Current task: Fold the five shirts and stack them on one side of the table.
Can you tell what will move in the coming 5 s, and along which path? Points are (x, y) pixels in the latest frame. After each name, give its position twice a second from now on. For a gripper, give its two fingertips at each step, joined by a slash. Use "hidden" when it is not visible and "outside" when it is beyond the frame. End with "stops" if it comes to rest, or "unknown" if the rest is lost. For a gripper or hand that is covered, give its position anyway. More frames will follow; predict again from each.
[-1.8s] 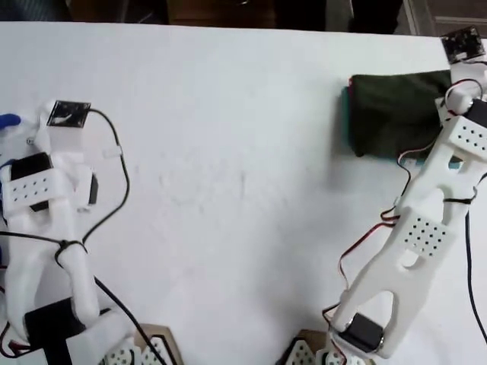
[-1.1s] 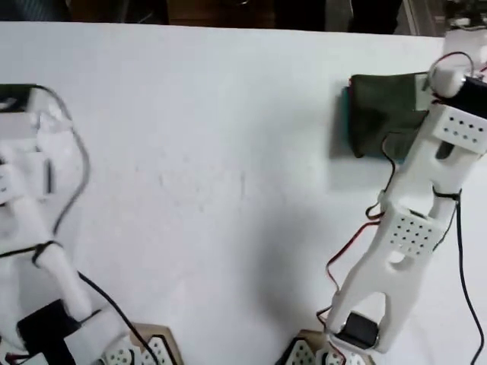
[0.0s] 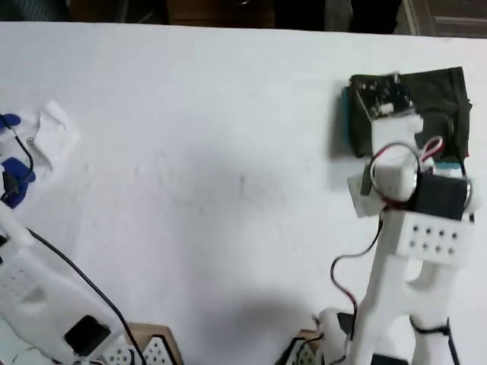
blue printed shirt: (4, 175) (2, 172) (12, 170) (21, 169) (23, 166) (23, 162) (37, 160) (107, 160) (171, 177) (194, 195) (193, 200)
white shirt: (30, 156) (30, 156) (38, 161) (46, 166) (48, 169) (49, 171) (50, 173) (46, 173) stops
left gripper: (15, 190)/(2, 198) (6, 184)/(2, 188) (20, 174)/(14, 176) (33, 163)/(27, 164) (26, 159)/(21, 159) (14, 156)/(9, 157) (19, 151)/(15, 152) (98, 135)/(92, 134) (168, 139)/(162, 136) (179, 170)/(166, 165) (83, 181)/(61, 181)
right gripper: (365, 194)/(380, 190) (358, 211)/(373, 207) (349, 219)/(364, 215) (341, 228)/(354, 224) (339, 231)/(352, 227) (339, 232)/(352, 228) (338, 235)/(351, 231) (333, 246)/(345, 243) (330, 253)/(342, 249) stops

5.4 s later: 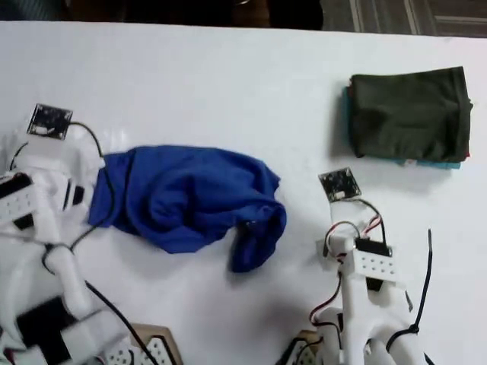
blue printed shirt: (193, 200) (193, 200) (193, 200) (193, 200) (193, 200) (193, 200) (191, 194) (204, 183) (226, 171) (249, 158) (256, 161)
white shirt: (44, 173) (44, 173) (39, 168) stops
left gripper: (80, 201)/(64, 200) (43, 196)/(21, 198) outside outside outside outside outside outside outside (85, 195)/(79, 161) (132, 190)/(131, 153)
right gripper: (330, 253)/(342, 249) (330, 253)/(342, 249) (330, 239)/(342, 235) (278, 243)/(289, 233) (212, 259)/(220, 239) (176, 264)/(182, 242) (180, 211)/(185, 199) (211, 158)/(216, 154) (247, 129)/(253, 125) (283, 99)/(290, 96) (314, 105)/(325, 100)

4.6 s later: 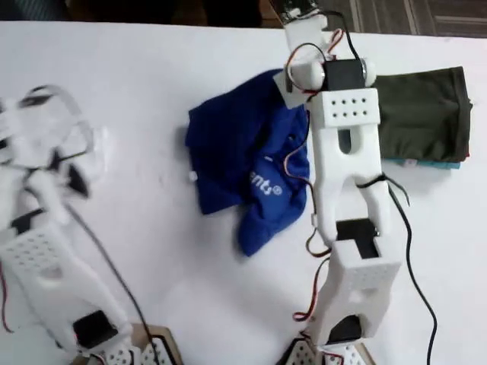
blue printed shirt: (253, 156) (257, 162) (260, 168) (260, 169) (250, 168) (223, 182) (215, 187) (212, 189) (209, 190) (209, 191) (200, 194)
left gripper: (85, 195)/(79, 161) (143, 188)/(143, 152) (201, 182)/(208, 142) (222, 177)/(226, 146) (168, 163)/(168, 151) (110, 190)/(106, 186) (105, 204)/(97, 200) (112, 212)/(100, 207) (118, 219)/(102, 213) (119, 223)/(111, 220) (98, 220)/(92, 219)
right gripper: (291, 93)/(298, 90) (320, 108)/(332, 103) (349, 123)/(367, 115) (355, 126)/(374, 118) (350, 127)/(369, 120) (254, 156)/(273, 144) (222, 176)/(239, 164) (213, 191)/(226, 181) (205, 204)/(216, 194) (204, 206)/(215, 196) (196, 217)/(208, 206)

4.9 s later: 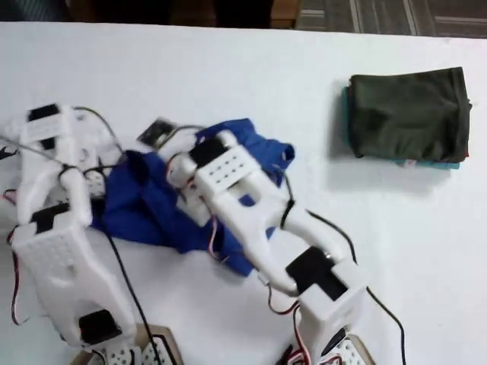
right gripper: (198, 214)/(210, 204) (188, 225)/(199, 214) (178, 235)/(188, 225) (186, 226)/(195, 217) (198, 212)/(206, 204) (211, 197)/(218, 192) (231, 198)/(238, 193) (233, 189)/(241, 184) (230, 179)/(239, 173) stops

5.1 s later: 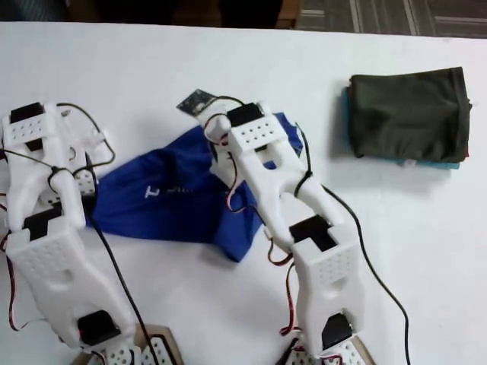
blue printed shirt: (207, 187) (206, 183) (202, 177) (196, 162) (196, 167) (197, 169) (200, 164) (203, 161) (204, 162) (200, 169) (196, 177)
left gripper: (91, 217)/(84, 216) (89, 212)/(83, 212) (85, 183)/(79, 182) (85, 136)/(79, 136) (85, 150)/(79, 150) (85, 156)/(79, 156) (85, 156)/(79, 156) (83, 158)/(77, 158) (81, 159)/(75, 159) stops
right gripper: (230, 179)/(238, 173) (230, 163)/(242, 155) (245, 126)/(262, 117) (266, 112)/(284, 104) (225, 178)/(241, 167) (213, 204)/(223, 195) (222, 190)/(229, 184) (238, 174)/(245, 168) (249, 167)/(256, 162) (248, 166)/(260, 158) (237, 192)/(253, 181)

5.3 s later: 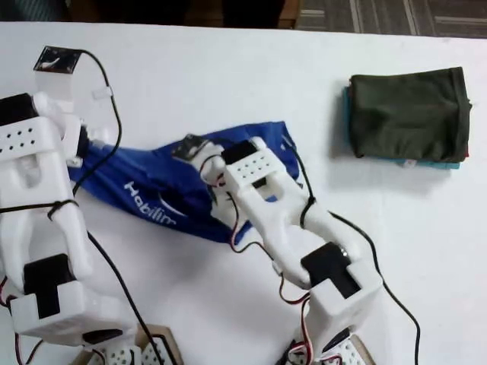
blue printed shirt: (194, 181) (194, 181) (194, 181) (194, 181) (194, 181) (193, 181) (192, 181) (192, 169) (196, 144) (202, 141) (208, 138)
left gripper: (79, 162)/(73, 162) (79, 162)/(73, 162) (78, 163)/(72, 163) (78, 163)/(72, 163) (78, 163)/(72, 163) (78, 163)/(72, 163) (78, 163)/(72, 163) (77, 148)/(71, 147) (75, 106)/(68, 105) (62, 98)/(56, 96) (50, 89)/(44, 88)
right gripper: (230, 219)/(245, 207) (242, 219)/(257, 206) (252, 219)/(266, 206) (254, 220)/(265, 209) (256, 221)/(263, 212) (256, 213)/(261, 206) (253, 190)/(259, 184) (267, 151)/(273, 146) (298, 85)/(305, 81) (328, 64)/(335, 60) (358, 42)/(365, 39)

